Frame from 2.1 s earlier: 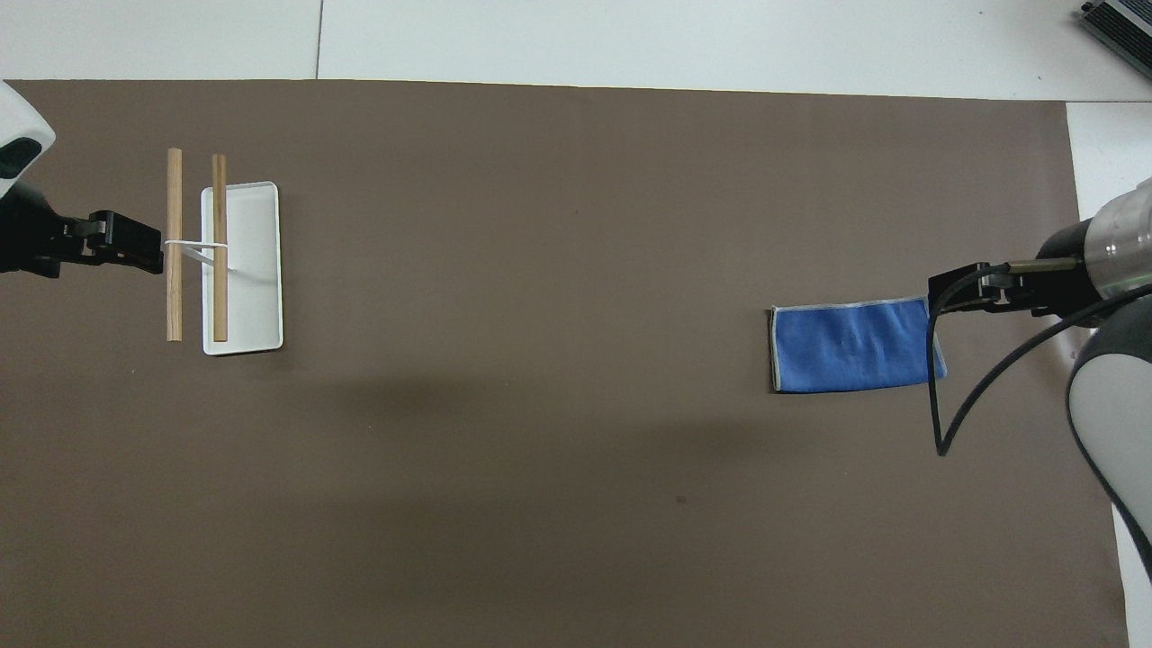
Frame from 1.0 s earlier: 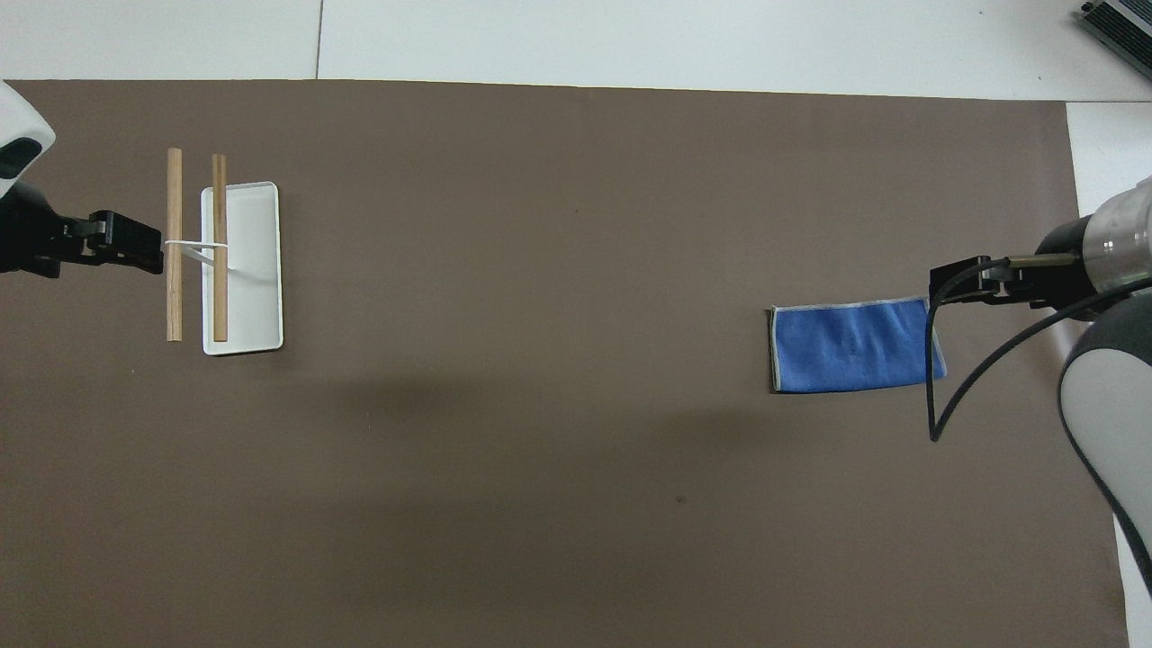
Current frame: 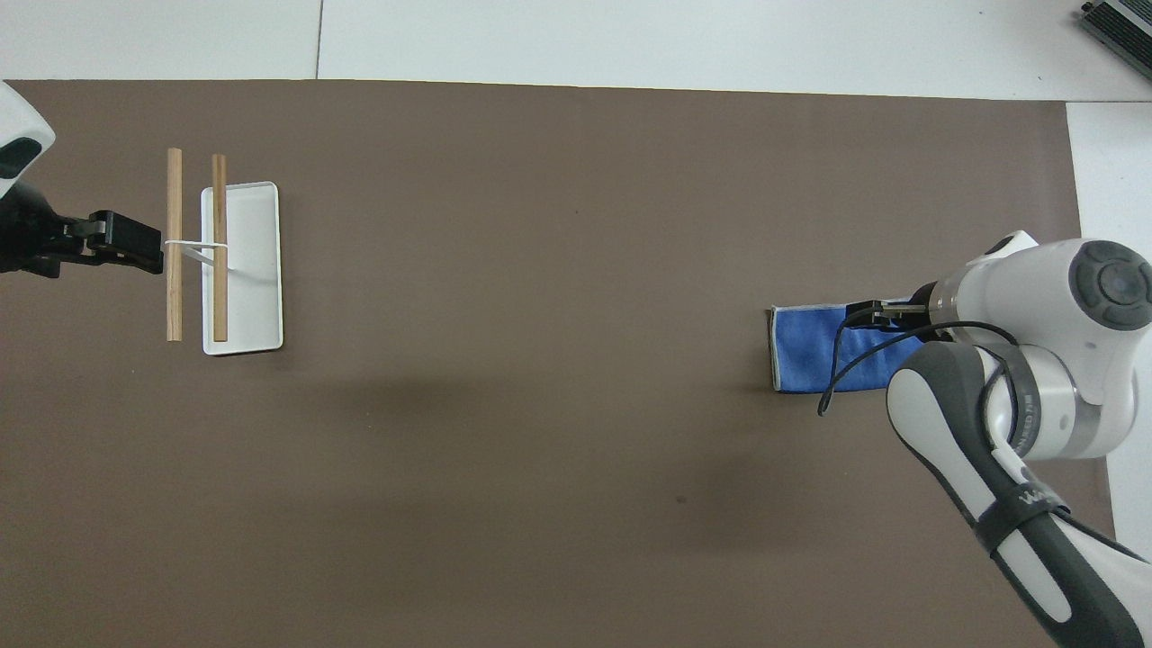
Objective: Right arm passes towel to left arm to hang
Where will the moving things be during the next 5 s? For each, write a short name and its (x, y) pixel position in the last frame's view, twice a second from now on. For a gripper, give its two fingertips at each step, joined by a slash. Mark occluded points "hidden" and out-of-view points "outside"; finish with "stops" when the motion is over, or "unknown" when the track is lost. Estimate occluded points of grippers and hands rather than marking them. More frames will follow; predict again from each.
blue towel: (855, 346) (855, 346) (855, 346) (859, 345) (855, 347) (781, 330) (669, 299) (594, 279) (510, 253) stops
robot's left gripper: (153, 261)/(56, 266) (153, 261)/(56, 266) (153, 261)/(56, 266) (153, 261)/(56, 266) (153, 261)/(56, 266) (153, 261)/(56, 266) (153, 261)/(56, 266) (156, 262)/(59, 266) (191, 254)/(99, 261) (354, 236)/(288, 275) (468, 241)/(420, 299)
robot's right gripper: (922, 332)/(856, 326) (896, 343)/(835, 338) (891, 349)/(831, 345) (881, 354)/(840, 351) (849, 355)/(845, 355) (779, 325)/(775, 325) (678, 299)/(674, 298) (591, 259)/(587, 256) (544, 262)/(541, 258) stops

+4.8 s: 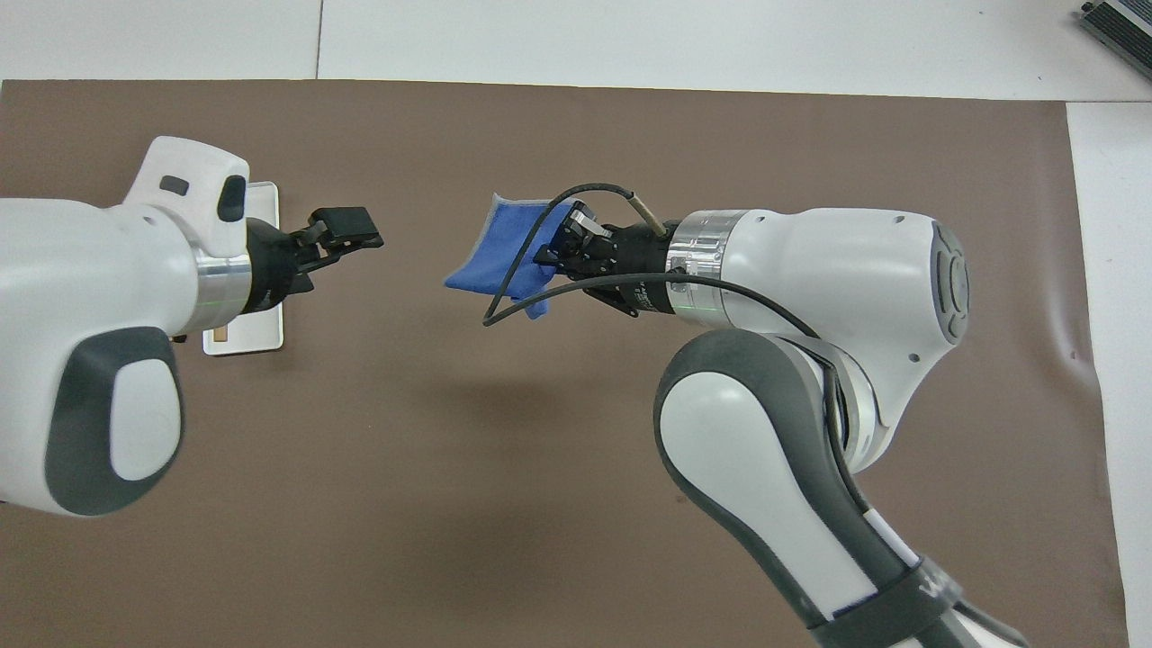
blue towel: (513, 252) (513, 252) (522, 255) (529, 265) (516, 301) (406, 270) (311, 235) (239, 201) (193, 178) (195, 181) (204, 182)
robot's left gripper: (441, 237)/(387, 289) (482, 244)/(436, 303) (480, 264)/(463, 286) (481, 279)/(480, 280) (406, 246)/(405, 247) (291, 211)/(290, 212) (170, 182)/(169, 183) (104, 160)/(103, 161) (57, 173)/(57, 174) (67, 203)/(66, 204) (131, 248)/(130, 249)
robot's right gripper: (551, 259)/(547, 255) (552, 259)/(549, 255) (554, 259)/(550, 255) (555, 263)/(550, 257) (636, 267)/(598, 216) (792, 276)/(726, 238) (912, 293)/(826, 275) (984, 300)/(894, 288) (981, 297)/(891, 285) (986, 287)/(896, 280) (980, 304)/(890, 300)

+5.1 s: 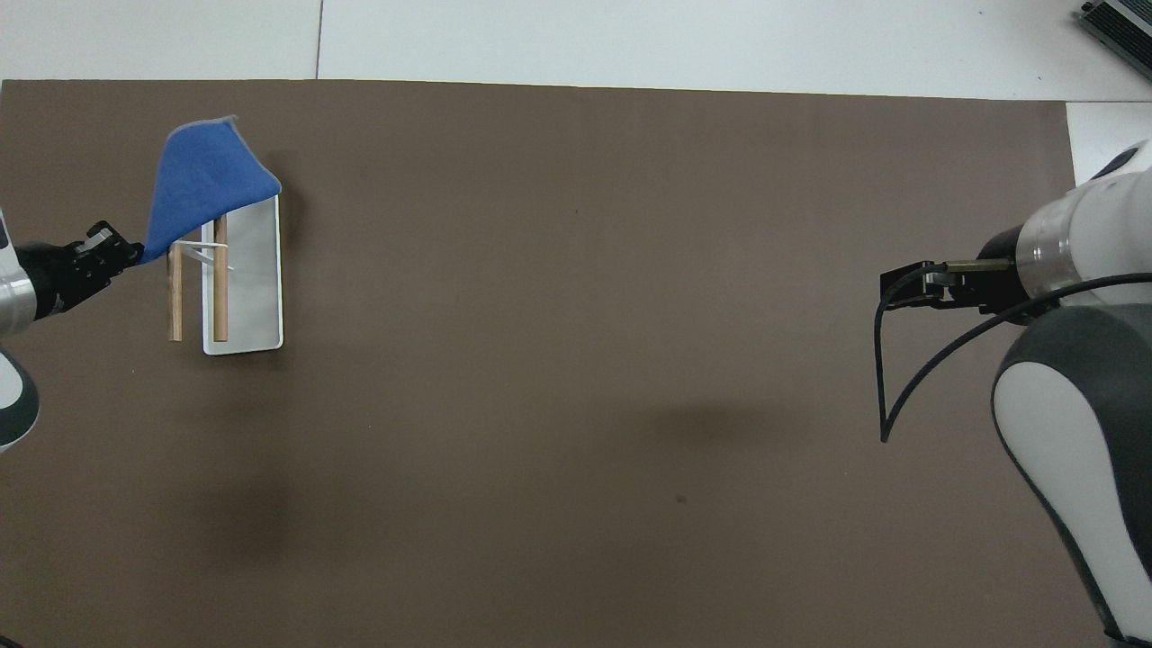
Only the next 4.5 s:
robot's left gripper: (138, 249)/(137, 250) (154, 256)/(153, 257) (111, 252)/(110, 252) (90, 220)/(89, 220) (89, 211)/(88, 212) (83, 218)/(79, 220) (102, 221)/(59, 233) (42, 215)/outside (98, 230)/(21, 219) (145, 241)/(66, 229)

